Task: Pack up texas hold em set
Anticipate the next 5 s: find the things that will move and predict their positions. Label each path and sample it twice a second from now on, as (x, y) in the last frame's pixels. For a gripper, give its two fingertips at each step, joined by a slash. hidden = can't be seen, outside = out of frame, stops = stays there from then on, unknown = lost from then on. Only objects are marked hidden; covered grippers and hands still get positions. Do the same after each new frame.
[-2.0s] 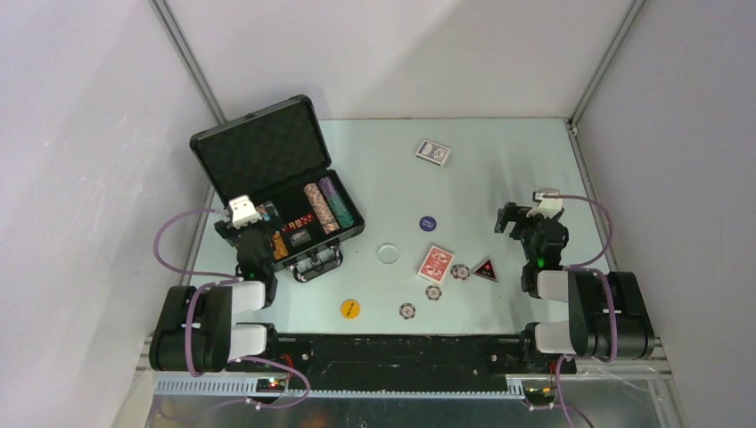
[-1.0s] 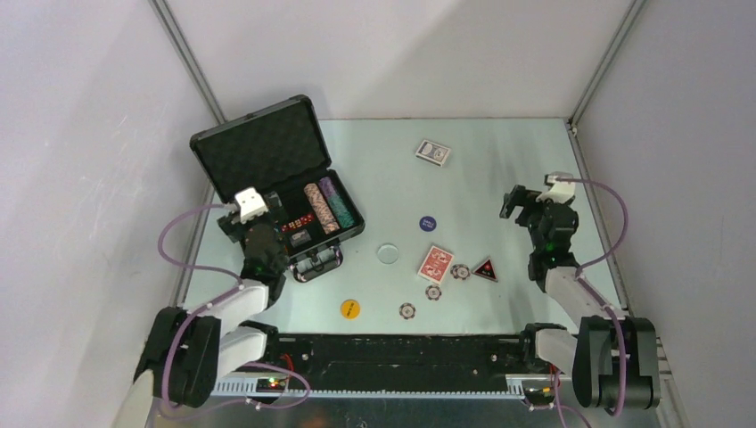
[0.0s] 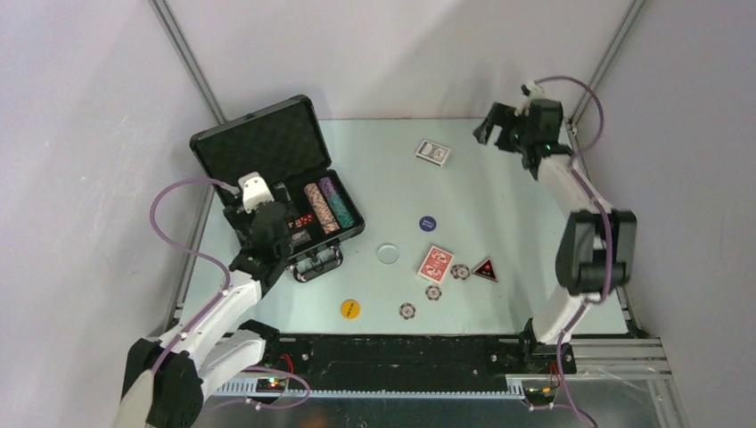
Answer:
blue card deck: (433, 151) (433, 151) (433, 151) (433, 151) (429, 152) (425, 151) (396, 148) (319, 186) (293, 196) (288, 197) (281, 194)
robot's right gripper: (475, 133)/(502, 139) (432, 134)/(454, 125) (433, 146)/(449, 128) (434, 162)/(449, 144) (432, 165)/(442, 151) (432, 167)/(442, 154) (402, 160)/(408, 141) (334, 199)/(329, 177) (309, 204)/(302, 183) (305, 203)/(298, 183) (295, 200)/(290, 179)

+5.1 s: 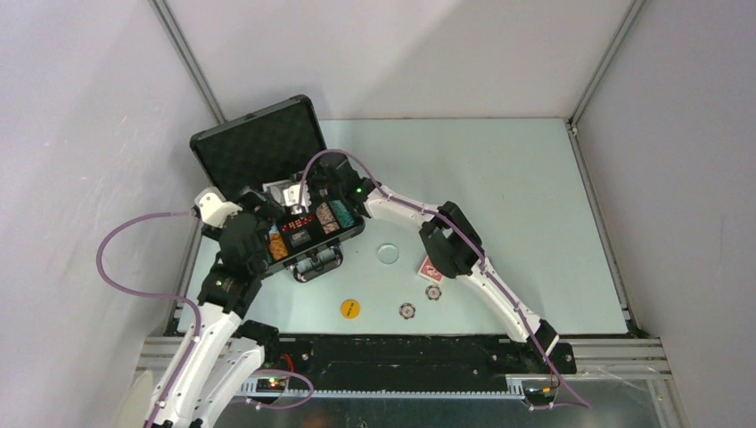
blue card deck: (280, 194) (290, 207) stops
robot's left gripper: (240, 216)/(266, 193) (241, 216)/(266, 193) (241, 216)/(267, 193) (258, 200)/(282, 181) (280, 195)/(301, 184) (272, 193)/(297, 182) (278, 197)/(304, 186) (283, 195)/(306, 181) (284, 196)/(306, 180) (286, 207)/(310, 190) (270, 185)/(297, 167)
robot's right gripper: (296, 201)/(291, 179) (297, 205)/(292, 176) (303, 187)/(311, 163) (378, 152)/(404, 146) (429, 197)/(457, 194) (435, 206)/(464, 201) (434, 208)/(464, 202) (431, 210)/(461, 204) stops

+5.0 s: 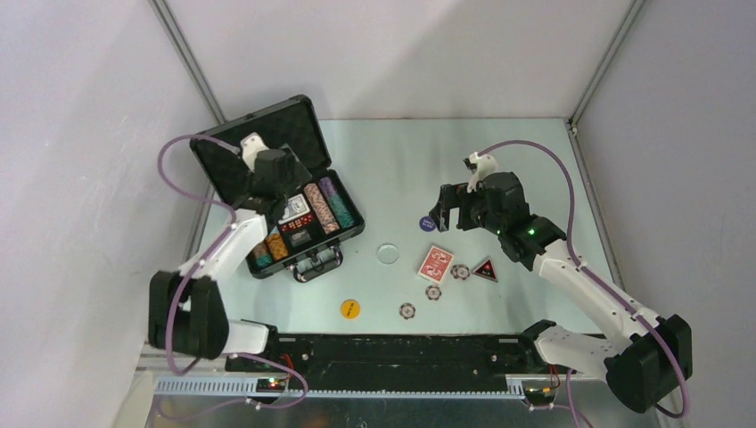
robot's right gripper: (431, 213)/(461, 207) (425, 246)/(455, 233) (422, 265)/(443, 244) (422, 270)/(440, 247) (420, 270)/(438, 247) (424, 275)/(439, 250) (424, 276)/(439, 250) (424, 275)/(439, 251) (422, 272)/(438, 249) (412, 256)/(431, 237) (413, 266)/(434, 246)

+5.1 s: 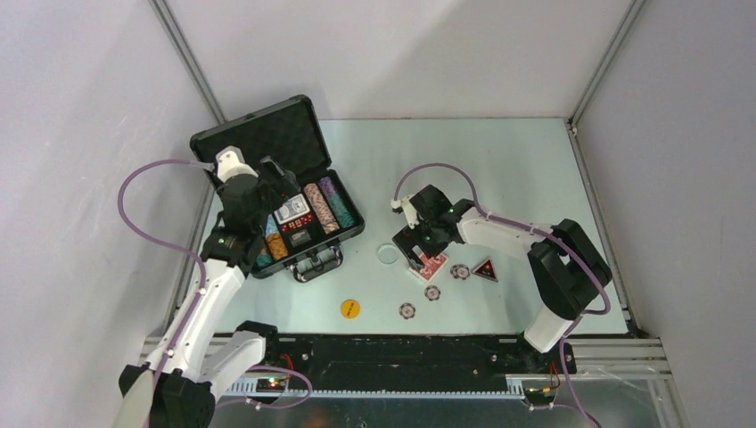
red card deck: (429, 264) (428, 264) (428, 264) (428, 264) (427, 263) (426, 261) (421, 255) (387, 220) (354, 184) (325, 168) (309, 198)
robot's left gripper: (262, 192)/(290, 174) (263, 191)/(291, 174) (264, 190)/(293, 174) (266, 190)/(294, 174) (266, 190)/(294, 174) (266, 190)/(294, 173) (265, 189)/(293, 172) (256, 185)/(285, 168) (239, 182)/(272, 167) (222, 184)/(258, 169) (203, 181)/(242, 164)
robot's right gripper: (413, 266)/(435, 246) (416, 250)/(447, 244) (418, 239)/(446, 257) (420, 245)/(444, 266) (417, 250)/(438, 268) (419, 252)/(436, 267) (421, 245)/(439, 259) (397, 210)/(419, 215) (359, 189)/(378, 179) (321, 171)/(334, 154) (311, 184)/(313, 161)

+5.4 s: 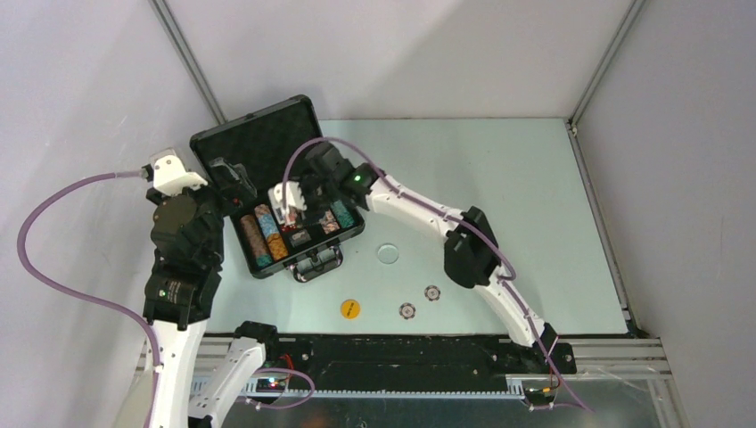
red card deck: (297, 219) (299, 228) hidden (304, 234) stops
robot's right gripper: (300, 219)/(293, 196) (302, 235)/(290, 215) (307, 238)/(295, 219) (306, 243)/(292, 219) (304, 243)/(293, 213) (318, 193)/(321, 172) (314, 210)/(316, 188) (324, 221)/(332, 195) (322, 224)/(331, 198) (320, 227)/(329, 202) (324, 217)/(335, 190)

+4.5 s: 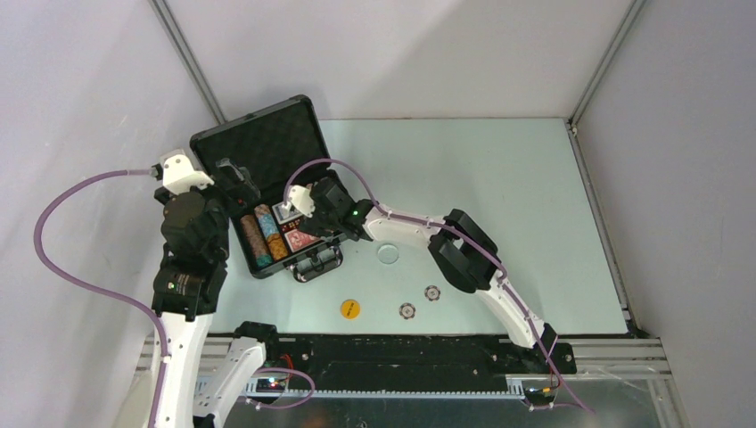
robot's left gripper: (205, 185)/(243, 168) (203, 185)/(241, 168) (209, 184)/(246, 167) (231, 195)/(264, 177) (225, 219)/(254, 196) (232, 222)/(261, 200) (238, 221)/(267, 200) stops
robot's right gripper: (320, 227)/(329, 201) (323, 216)/(336, 189) (348, 206)/(376, 186) (389, 235)/(419, 225) (381, 248)/(411, 239) (394, 245)/(424, 239) (487, 244)/(517, 261) (484, 254)/(511, 272) (481, 261)/(505, 274) (475, 263)/(504, 277) (472, 268)/(500, 286)

